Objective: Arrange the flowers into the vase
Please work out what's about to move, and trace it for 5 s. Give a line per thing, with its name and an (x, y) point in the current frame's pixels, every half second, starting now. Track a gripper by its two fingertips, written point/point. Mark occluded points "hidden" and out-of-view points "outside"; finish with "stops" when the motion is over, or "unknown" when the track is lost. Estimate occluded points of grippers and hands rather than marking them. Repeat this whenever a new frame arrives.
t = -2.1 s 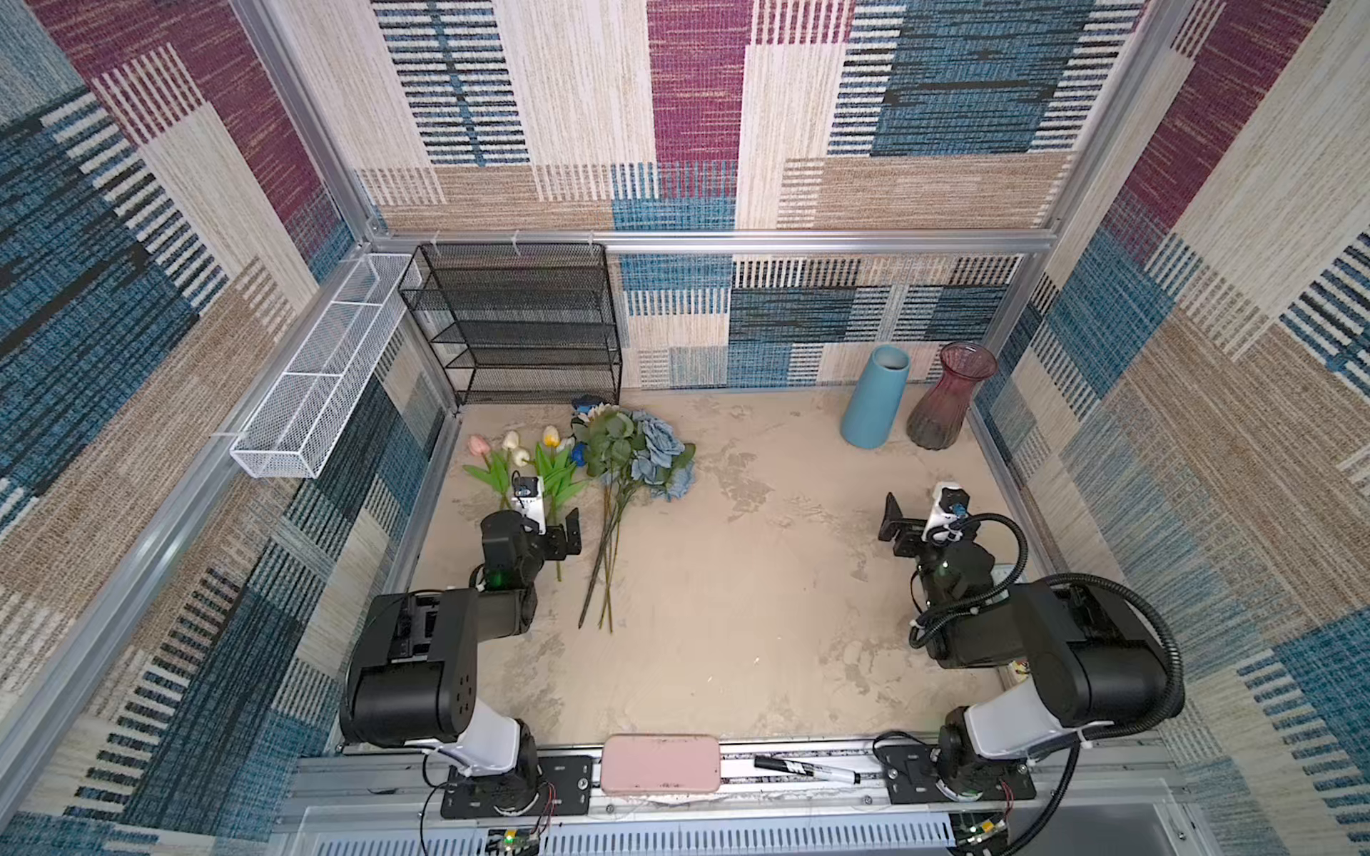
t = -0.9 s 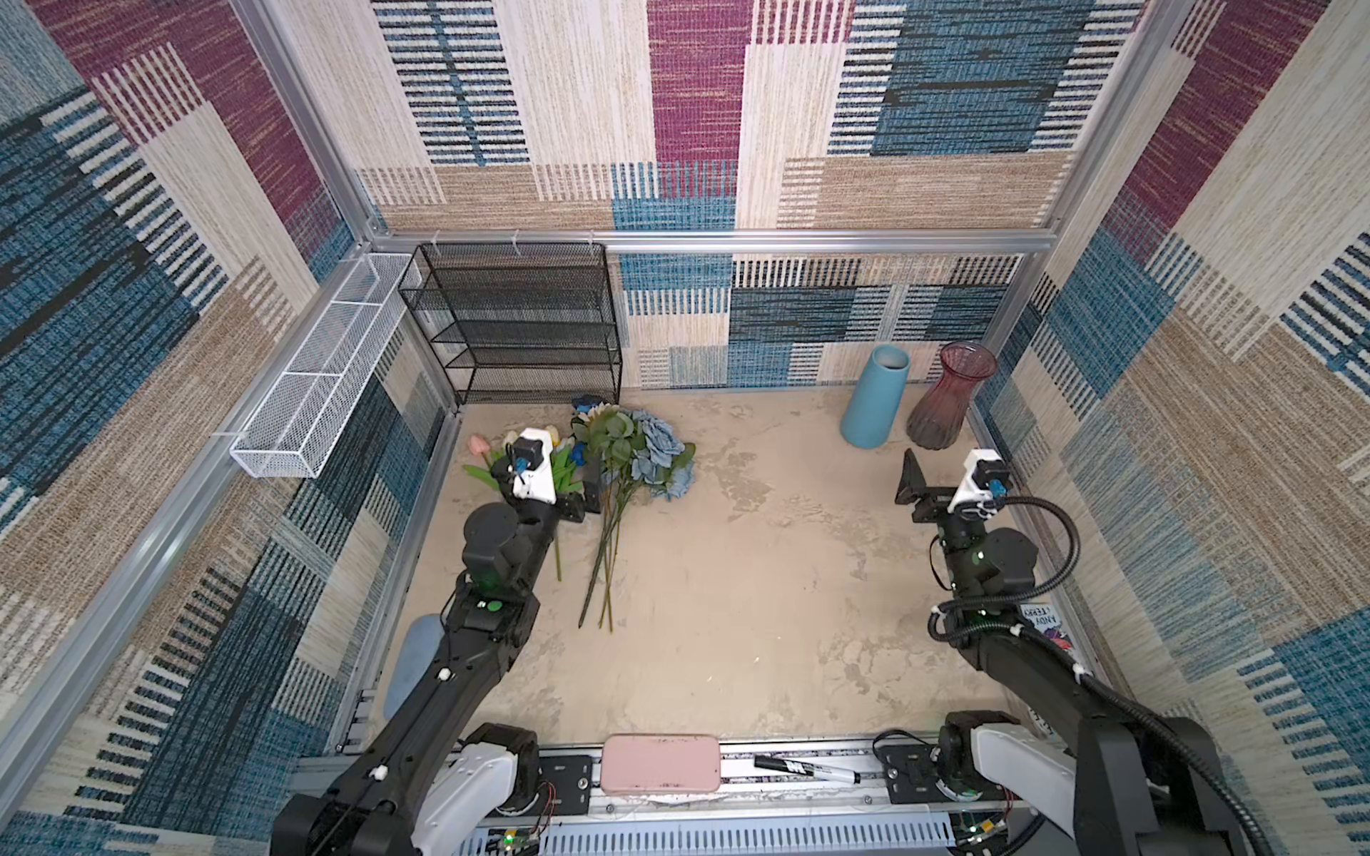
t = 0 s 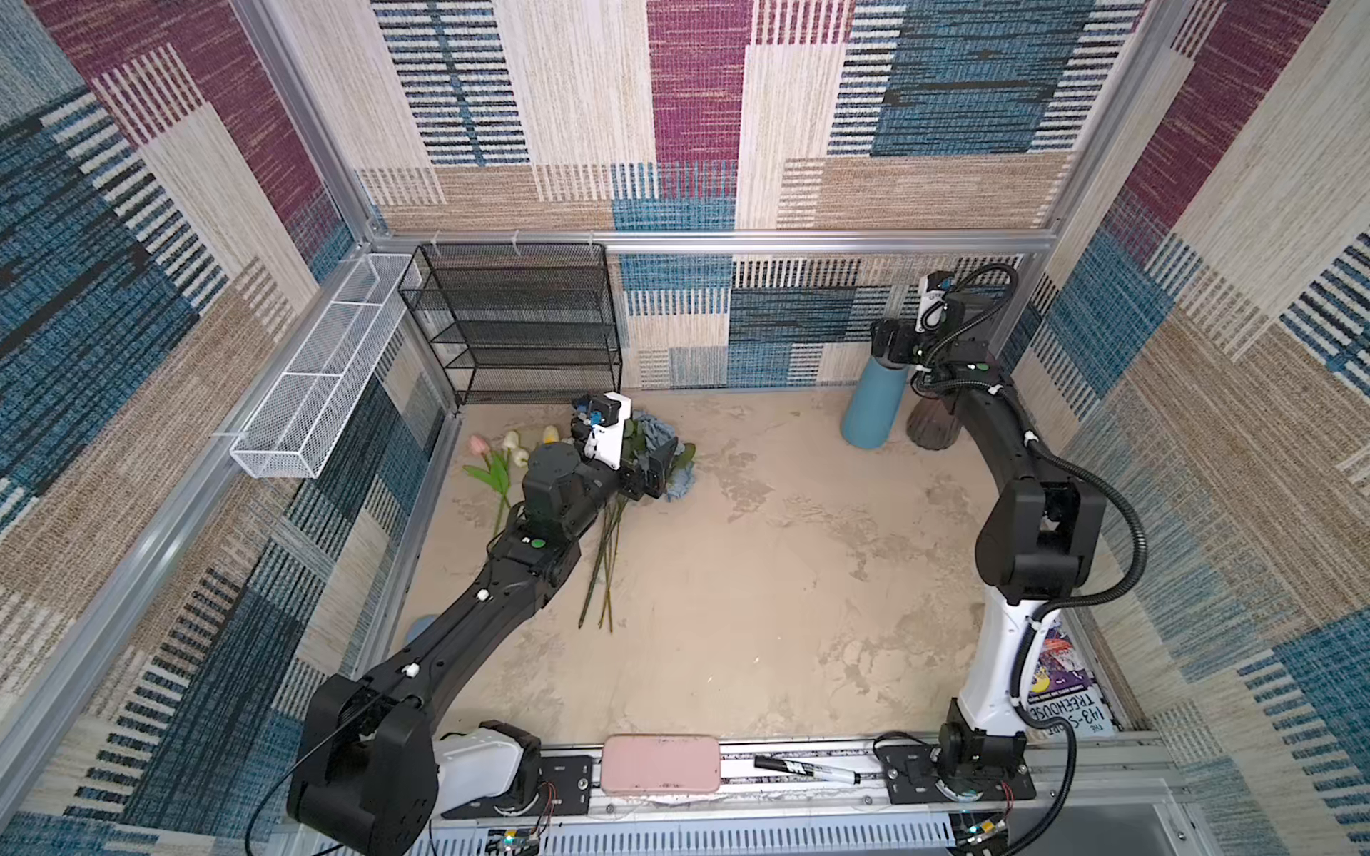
blue ceramic vase: (873, 398) (873, 398) (873, 404) (845, 425) (767, 456) (725, 476) (717, 493) stops
robot's left gripper: (623, 418)/(675, 440) (625, 421)/(677, 443) (625, 421)/(677, 443) (614, 432)/(668, 450) (590, 457)/(643, 467) (582, 485)/(634, 490) (579, 509)/(628, 513) (566, 511)/(618, 513) (593, 499)/(620, 501) (606, 516)/(625, 518) (614, 523)/(619, 524)
robot's right gripper: (873, 325)/(922, 329) (863, 350)/(909, 355) (869, 357)/(905, 360) (865, 375)/(902, 379) (748, 423)/(783, 408) (703, 448)/(733, 425) (689, 473)/(716, 446) (687, 468)/(722, 431) (738, 464)/(781, 424) (794, 501)/(845, 470) (807, 515)/(861, 483)

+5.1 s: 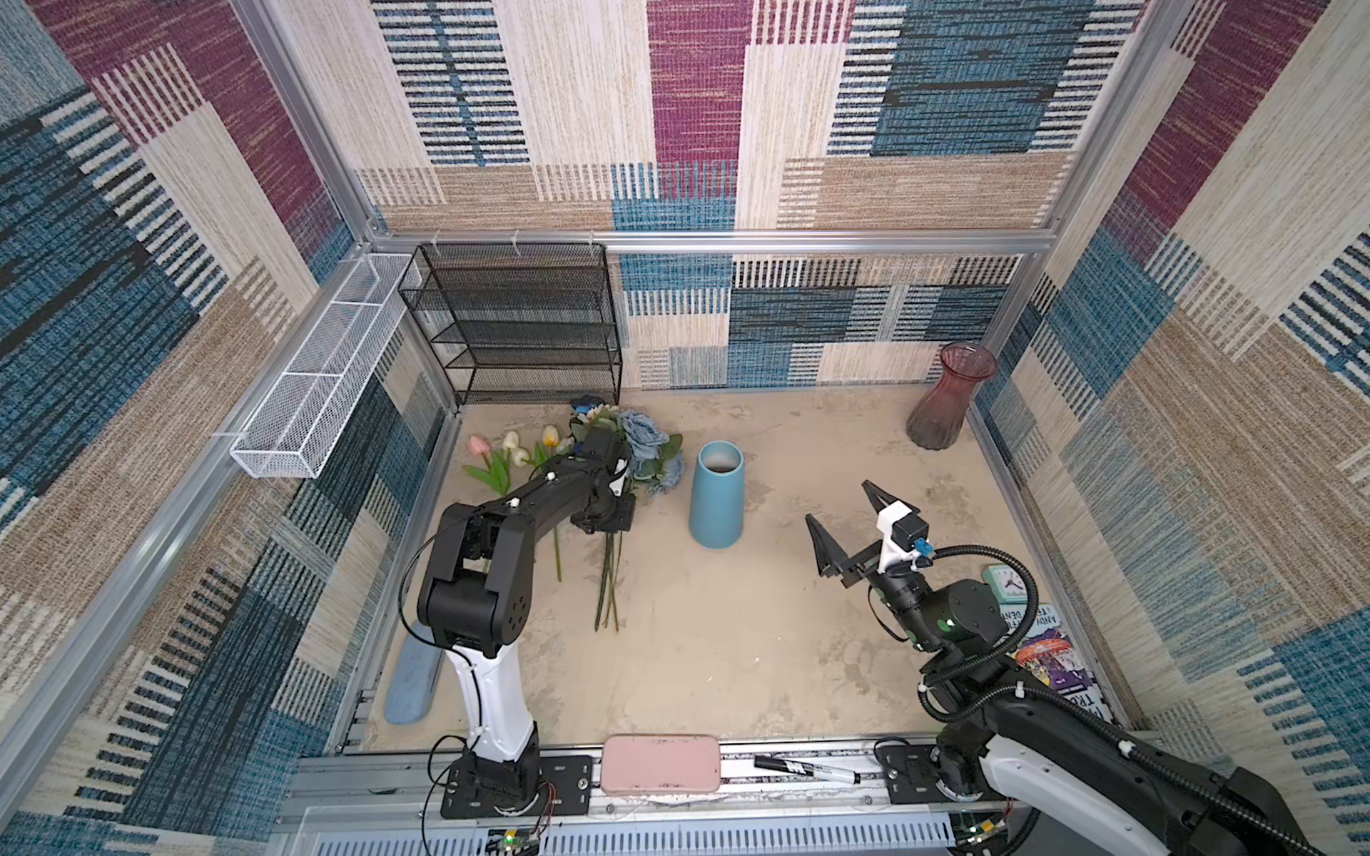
blue rose bouquet: (631, 481) (629, 471) (622, 439) (616, 410) (621, 382) (647, 336) (683, 298) (708, 296) (716, 331) (721, 362) (727, 377)
robot's left gripper: (615, 523)/(619, 524) (613, 510)/(616, 510) (608, 488)/(611, 489) (608, 465)/(611, 466) (625, 456)/(628, 457) (666, 408)/(668, 410) (709, 358)/(711, 361) (725, 361)/(727, 363) (727, 401)/(729, 404) (727, 425)/(730, 427) (729, 434)/(731, 436)

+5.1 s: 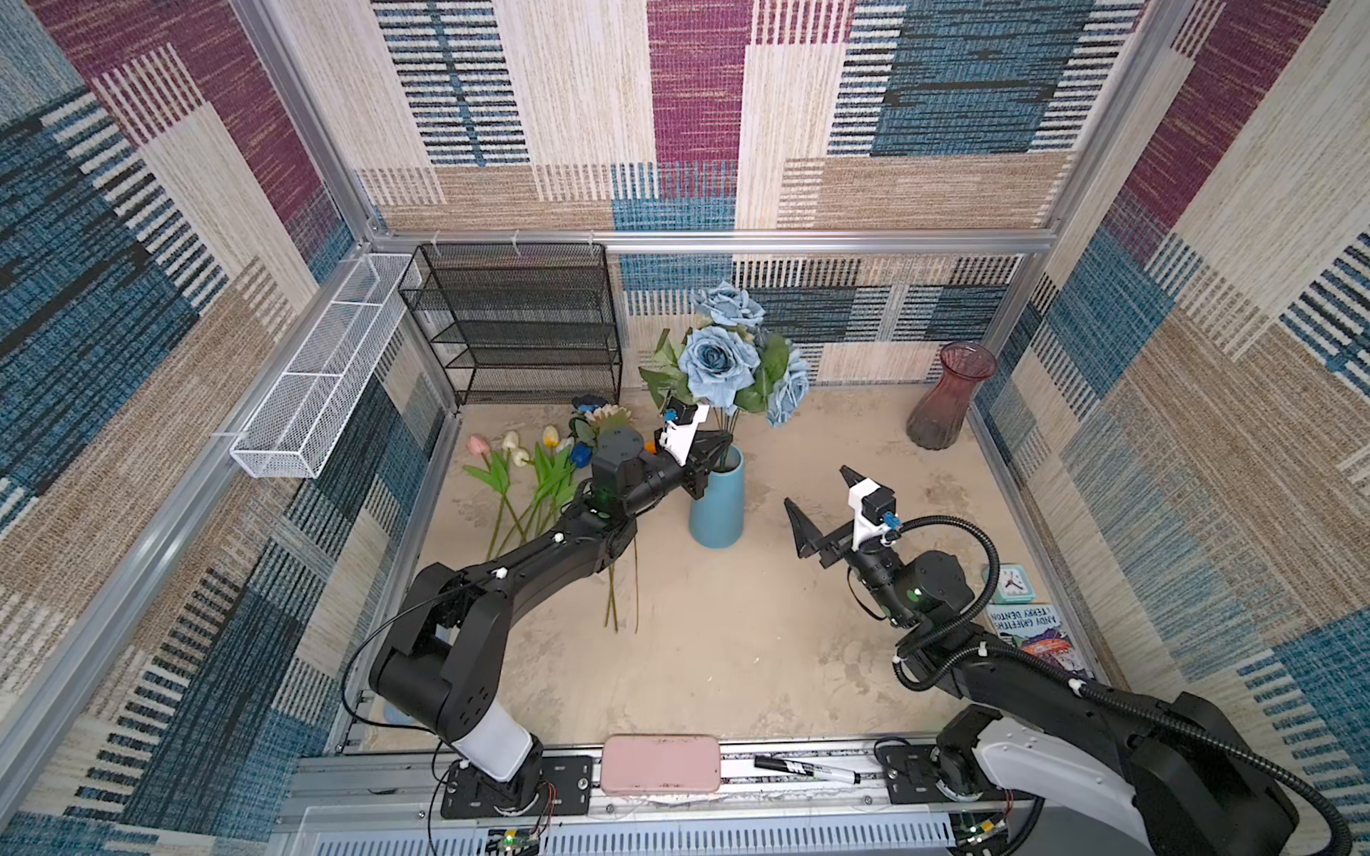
blue rose bouquet: (728, 379) (758, 413) stops
orange flower: (644, 522) (644, 522) (644, 522) (644, 522) (644, 522) (644, 522) (644, 521) (643, 516) (643, 511) (632, 455) (629, 369)
robot's left gripper: (728, 434)/(733, 438) (714, 430)/(739, 451) (693, 415)/(737, 454) (672, 423)/(719, 466) (621, 451)/(672, 479) (574, 477)/(607, 477) (609, 514)/(635, 514) (628, 525)/(646, 525) (634, 525)/(637, 525) (623, 481)/(626, 481) (628, 394)/(631, 394)
robot's right gripper: (786, 501)/(840, 470) (789, 499)/(843, 469) (782, 483)/(837, 455) (792, 469)/(848, 443) (792, 470)/(847, 445) (795, 472)/(848, 447) (797, 489)/(849, 463) (803, 493)/(854, 465) (809, 496)/(862, 467) (816, 491)/(870, 463) (818, 488)/(872, 459)

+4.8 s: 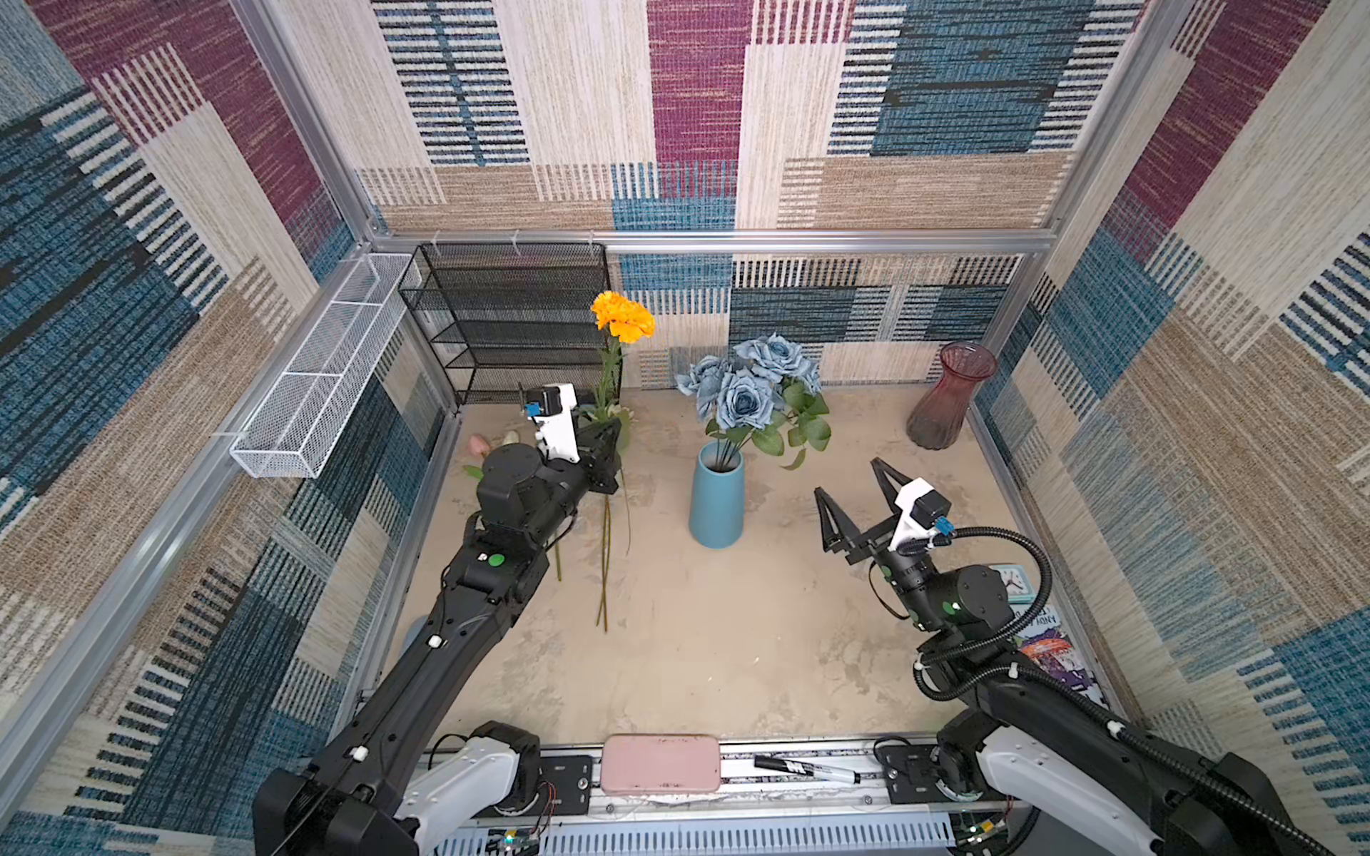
orange flower: (621, 394) (642, 332) (664, 338) (667, 348) (656, 330) (660, 335) (674, 342) (684, 366) (689, 389) (698, 422) (668, 439)
robot's left gripper: (615, 421)/(618, 421) (662, 369)/(664, 370) (680, 367)/(682, 368) (683, 380)/(685, 381) (680, 364)/(682, 365) (679, 363)/(682, 364) (685, 363)/(687, 364) (687, 394)/(689, 395) (691, 408)/(694, 409) (679, 419)/(702, 431) (606, 444)/(648, 451)

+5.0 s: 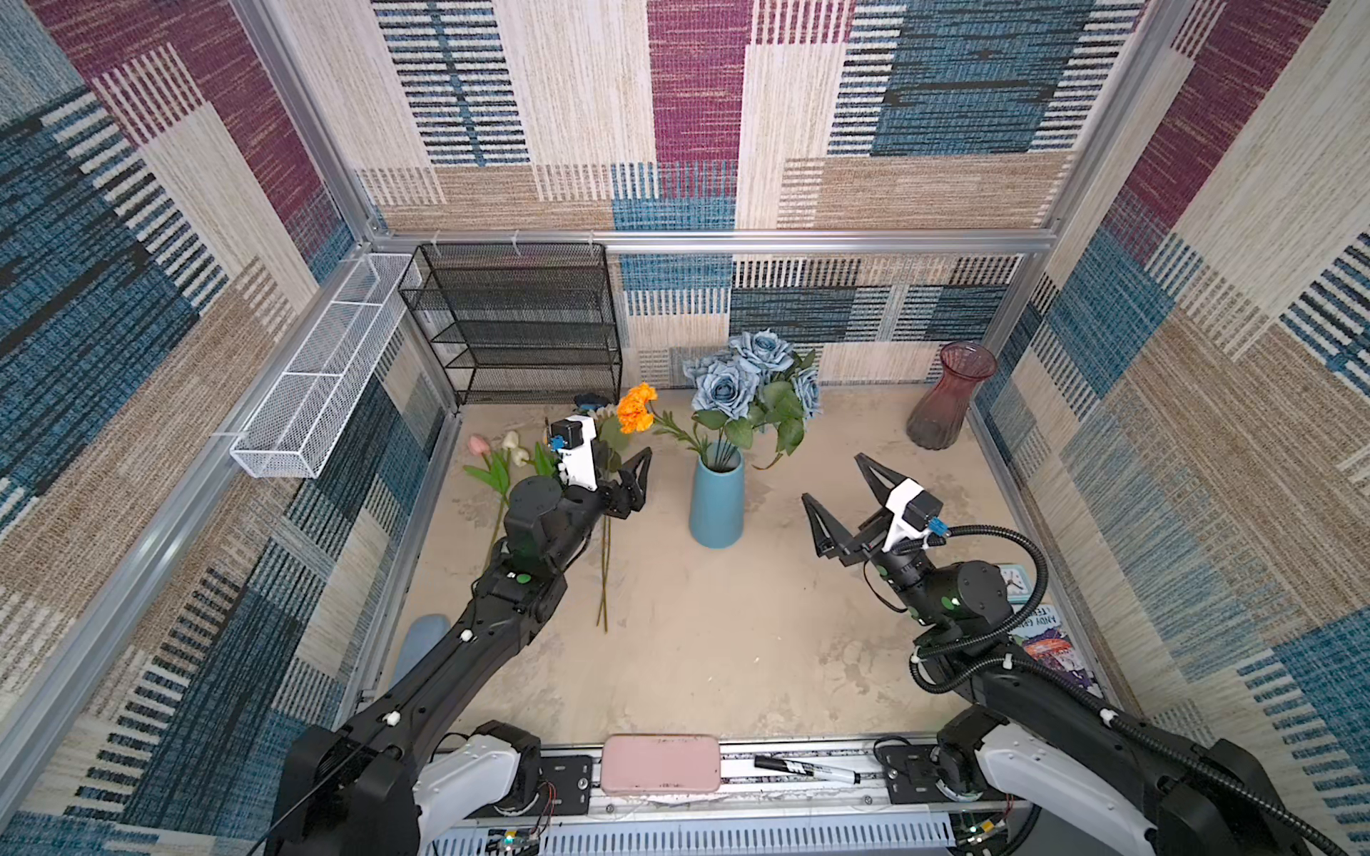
cream sunflower: (608, 501) (608, 501) (608, 501) (608, 501) (606, 501) (621, 513) (621, 513) (623, 518) (620, 507) (606, 452) (592, 397)
dark blue long-stemmed flower: (599, 507) (599, 507) (599, 507) (599, 507) (597, 511) (620, 529) (644, 531) stops
robot's left gripper: (606, 444)/(648, 451) (603, 495)/(626, 494) (597, 510)/(612, 509) (606, 510)/(609, 510) (605, 509)/(608, 508) (626, 517)/(629, 517) (626, 514)/(631, 513) (622, 514)/(640, 514) (629, 519)/(631, 519) (610, 490)/(613, 490) (569, 448)/(572, 448)
robot's right gripper: (806, 495)/(857, 457) (804, 517)/(851, 480) (807, 540)/(852, 504) (821, 545)/(869, 508) stops

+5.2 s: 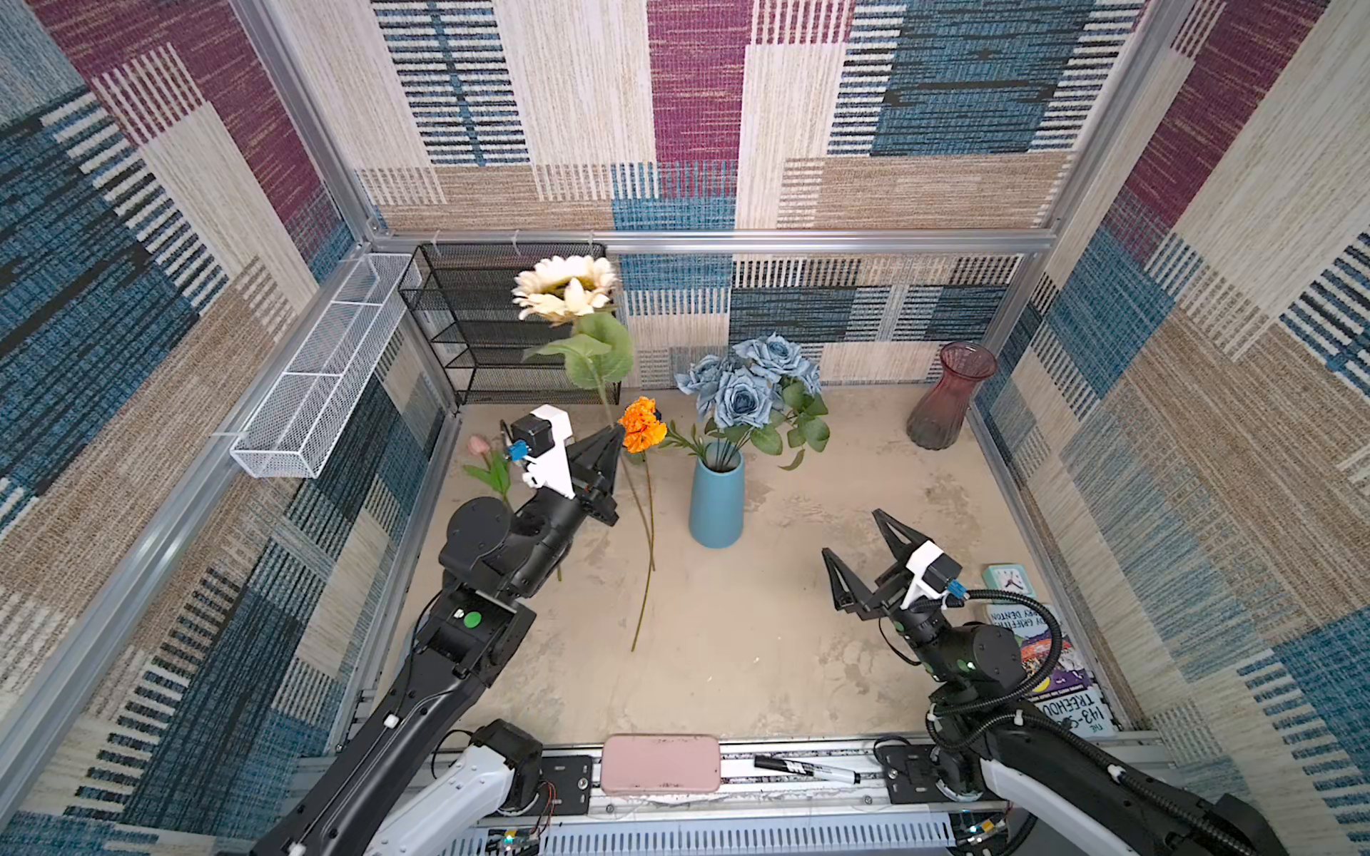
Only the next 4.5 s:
cream sunflower: (586, 374) (650, 338) (681, 306) (680, 333) (685, 350) (682, 377) (671, 410) (659, 398) stops
robot's left gripper: (620, 427)/(624, 429) (693, 371)/(697, 374) (710, 355)/(713, 358) (700, 380)/(703, 382) (700, 398)/(703, 399) (691, 413)/(703, 419) (667, 432)/(696, 446) (626, 487)/(666, 501) (635, 491)/(669, 493) (636, 506)/(662, 507)

